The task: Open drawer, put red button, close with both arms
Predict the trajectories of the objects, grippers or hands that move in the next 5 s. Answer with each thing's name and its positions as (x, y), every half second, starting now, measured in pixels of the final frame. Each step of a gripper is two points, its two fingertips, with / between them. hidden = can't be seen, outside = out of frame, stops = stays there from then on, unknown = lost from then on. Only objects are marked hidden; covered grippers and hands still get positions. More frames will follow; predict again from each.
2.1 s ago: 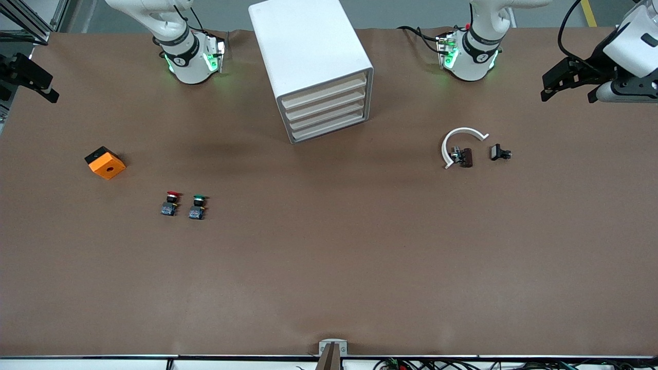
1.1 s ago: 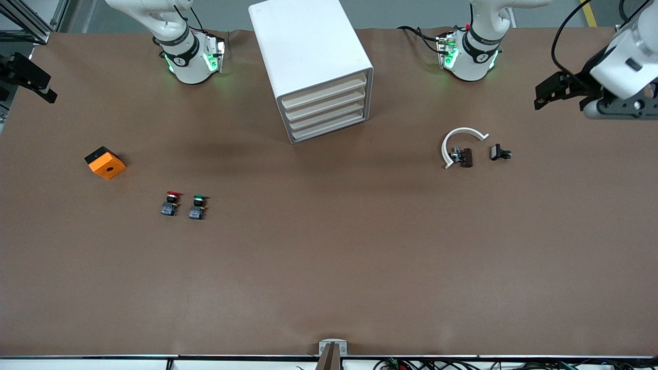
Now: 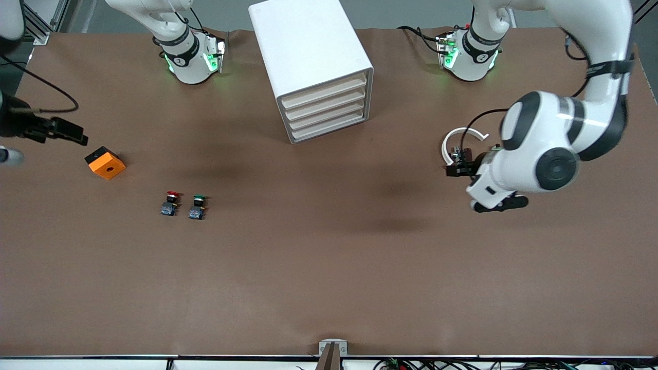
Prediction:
white cabinet drawer: (317, 82) (317, 82) (317, 82) (317, 82) (317, 82) (317, 82) (317, 82) (317, 82) (318, 84) (321, 91) (327, 105)
robot's left gripper: (451, 169)/(482, 165) (409, 165)/(434, 147) (383, 162)/(398, 136) (365, 149)/(371, 123) (352, 135)/(354, 114) (348, 115)/(349, 95) (350, 102)/(350, 93) (354, 94)/(354, 88) (354, 92)/(354, 90) (356, 97)/(357, 95) (367, 117)/(367, 115)
robot's right gripper: (47, 139)/(85, 142) (60, 158)/(96, 160) (103, 186)/(134, 189) (127, 198)/(155, 200) (139, 206)/(165, 211) (147, 208)/(172, 214) (152, 206)/(177, 212) (156, 205)/(180, 210) (164, 208)/(175, 210) (166, 204)/(176, 207) (169, 198)/(180, 202)

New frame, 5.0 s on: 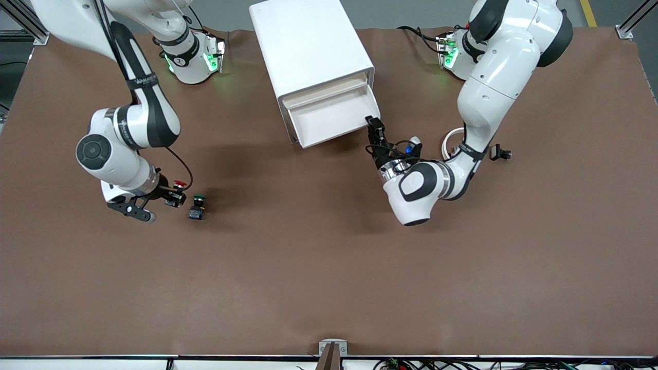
red push button: (177, 193) (223, 162) (294, 121) (324, 128) (342, 129) (350, 126) (349, 126) (348, 126) (346, 127) stops
white cabinet drawer: (327, 105) (334, 121) (336, 126) stops
robot's left gripper: (367, 117)/(367, 115) (373, 133)/(374, 131) (375, 140)/(376, 137) (373, 146)/(374, 139) (375, 154)/(377, 137) (373, 150)/(382, 130) (382, 157)/(398, 134) (387, 183)/(409, 161) (384, 193)/(410, 175) (364, 191)/(391, 178) (358, 179)/(384, 168)
robot's right gripper: (169, 198)/(180, 202) (217, 165)/(228, 172) (285, 126)/(295, 134) (323, 128)/(332, 136) (333, 136)/(343, 142) (337, 130)/(347, 136) (335, 128)/(345, 135) (323, 121)/(347, 137) (265, 140)/(296, 154) (155, 154)/(192, 158) (69, 148)/(108, 146)

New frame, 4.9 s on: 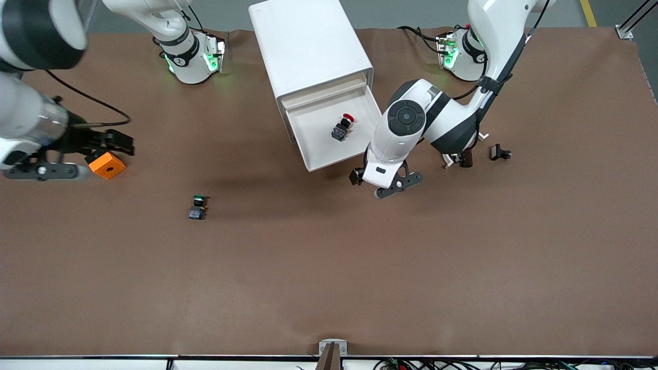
white cabinet drawer: (336, 126) (336, 126) (334, 123) (331, 118) (326, 105) (321, 93) (317, 84) stops
robot's left gripper: (359, 182)/(385, 171) (352, 170)/(378, 161) (345, 163)/(371, 153) (340, 156)/(366, 147) (331, 145)/(357, 134) (323, 135)/(347, 123) (321, 124)/(344, 111) (318, 117)/(342, 104) (315, 121)/(340, 108) (351, 156)/(376, 140) (411, 160)/(442, 150)
robot's right gripper: (91, 152)/(130, 151) (32, 142)/(72, 140) (17, 140)/(60, 138) (6, 130)/(50, 129) (7, 107)/(50, 108) (20, 100)/(62, 100) (19, 99)/(62, 99) (20, 96)/(62, 96) (10, 91)/(53, 92) stops

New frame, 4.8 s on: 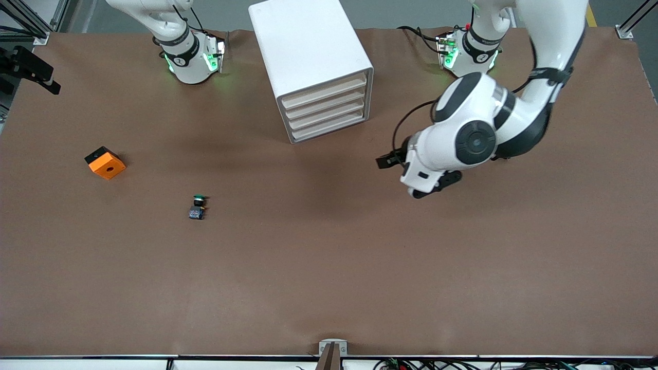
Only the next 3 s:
robot's left gripper: (382, 159)/(410, 147) (463, 154)/(498, 150) (528, 136)/(565, 137) (556, 119)/(597, 121) (550, 119)/(592, 121) (548, 122)/(590, 124) (551, 111)/(593, 113)

